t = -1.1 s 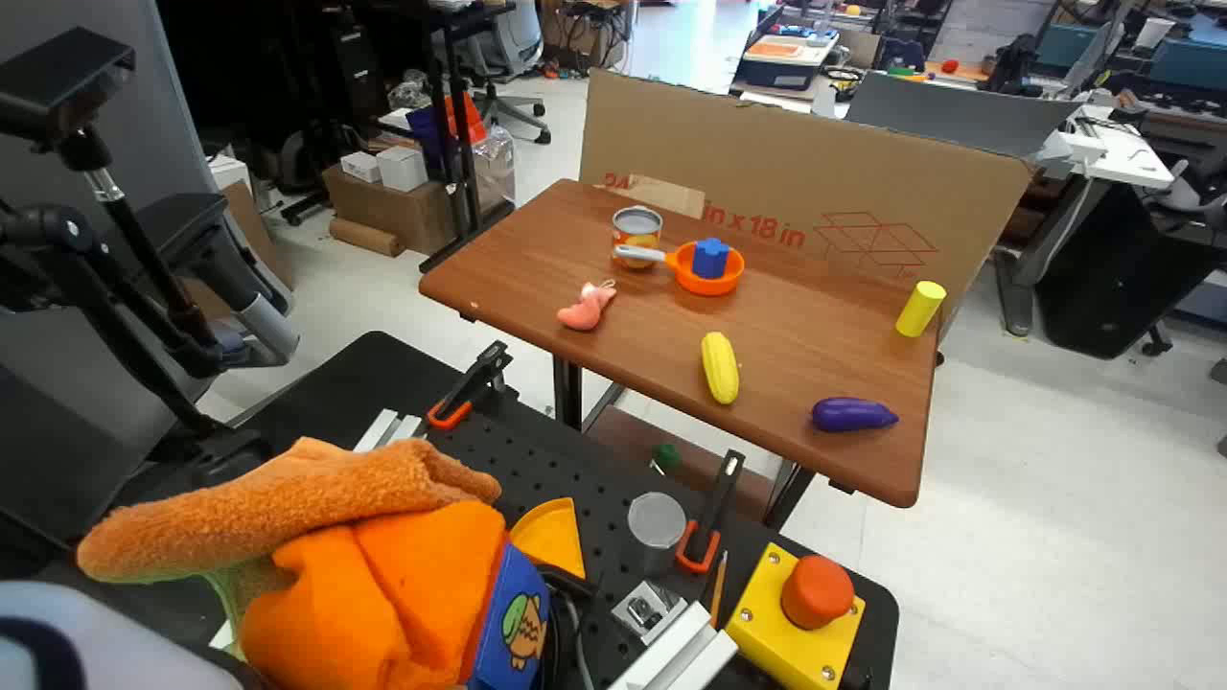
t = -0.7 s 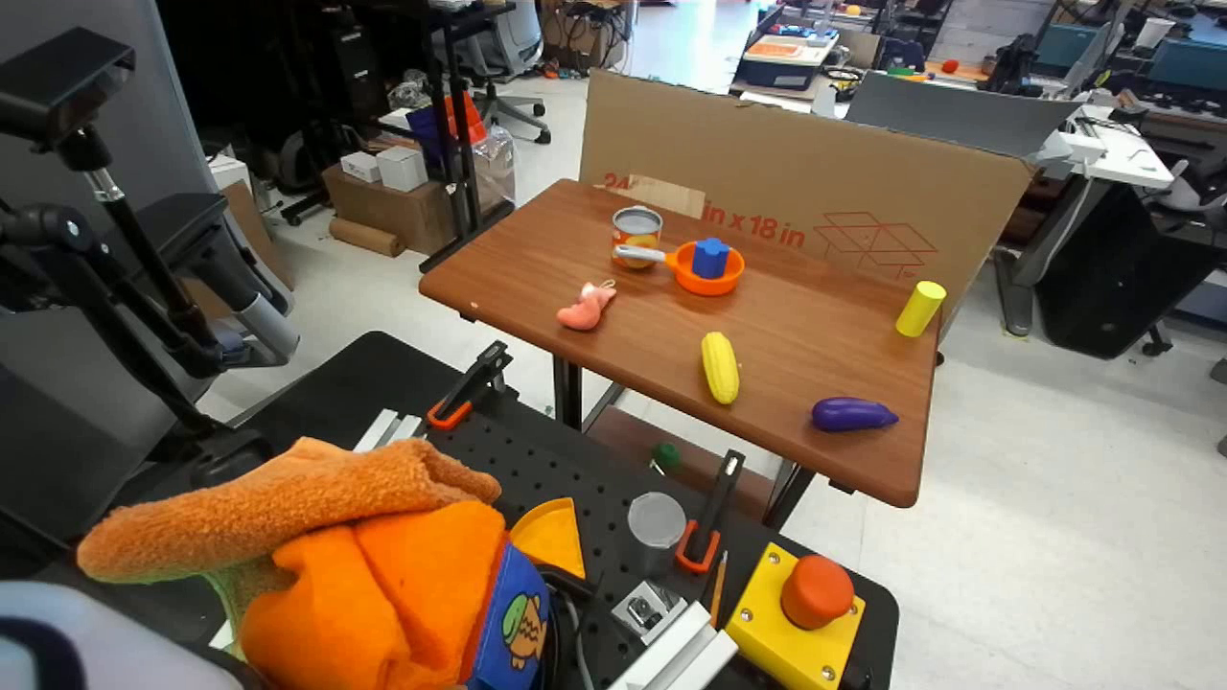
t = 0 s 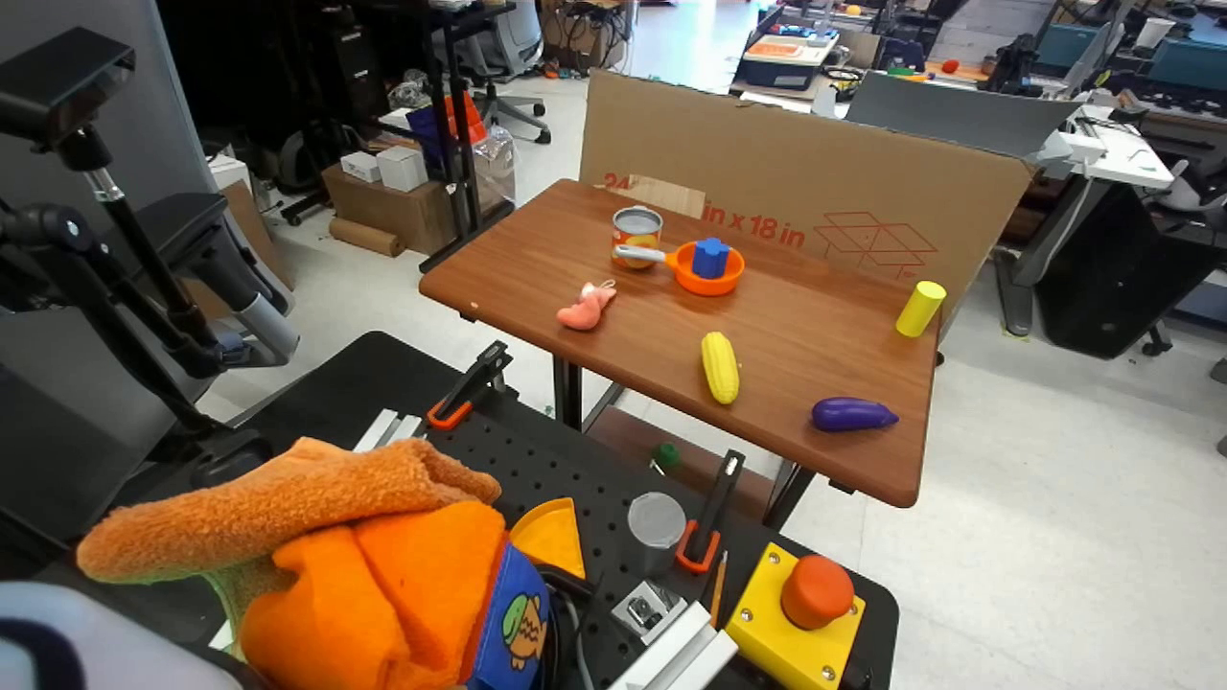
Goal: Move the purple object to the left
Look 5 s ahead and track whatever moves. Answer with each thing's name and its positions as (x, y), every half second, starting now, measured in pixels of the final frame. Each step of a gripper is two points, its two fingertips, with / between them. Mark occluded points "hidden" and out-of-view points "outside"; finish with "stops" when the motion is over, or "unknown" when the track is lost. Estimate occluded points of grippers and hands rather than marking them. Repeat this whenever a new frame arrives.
purple toy eggplant: (853, 414) (853, 414) (853, 414) (853, 414) (853, 414) (853, 413) (856, 393) (859, 373) (877, 303) (860, 240) (839, 253)
gripper: (948, 10)/outside (946, 142)/(832, 47) (937, 280)/(865, 195) (918, 381)/(867, 308) (908, 417)/(867, 352) (879, 448)/(841, 386) (858, 436)/(831, 393) (860, 421)/(843, 400) (898, 320)/(869, 306) (874, 235)/(846, 227) (851, 273)/(825, 266)

